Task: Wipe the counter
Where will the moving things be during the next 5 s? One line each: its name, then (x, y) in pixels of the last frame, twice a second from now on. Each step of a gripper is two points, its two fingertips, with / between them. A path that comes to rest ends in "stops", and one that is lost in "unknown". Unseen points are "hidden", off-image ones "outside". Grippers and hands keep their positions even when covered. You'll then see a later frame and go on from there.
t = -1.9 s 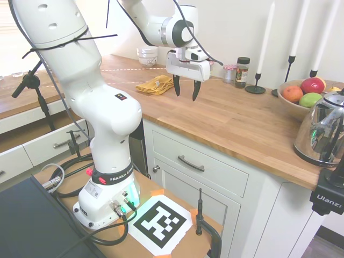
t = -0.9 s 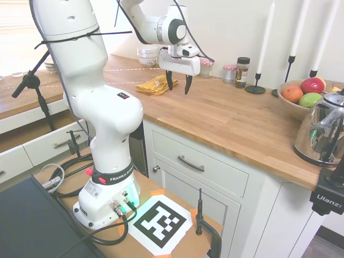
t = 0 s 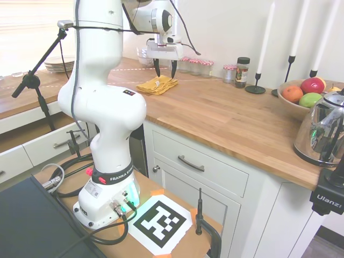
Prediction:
yellow folded cloth: (156, 85) (156, 85) (156, 85) (156, 85) (156, 85) (156, 85) (156, 85) (164, 86) (174, 89) (184, 92) (204, 98)
gripper: (174, 76)/(162, 74) (166, 76)/(154, 75) (164, 77)/(153, 77) (166, 79)/(155, 79) (167, 79)/(155, 79) (165, 80)/(157, 79) (162, 79)/(159, 79) (161, 79)/(160, 79) (167, 81)/(167, 81) (189, 86)/(188, 86) (208, 91)/(208, 90)

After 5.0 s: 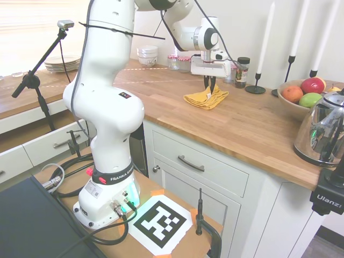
yellow folded cloth: (206, 98) (220, 103) (233, 110) (246, 117) (243, 116) (220, 107) (195, 99) (177, 93) (168, 90) (161, 88) (155, 86)
gripper: (210, 91)/(209, 91) (224, 95)/(223, 95) (238, 102)/(238, 102) (253, 110)/(252, 109) (252, 110)/(252, 109) (225, 100)/(224, 99) (196, 92)/(196, 92) (180, 87)/(180, 86) (164, 81)/(164, 81) (156, 80)/(156, 80) (159, 80)/(156, 80)

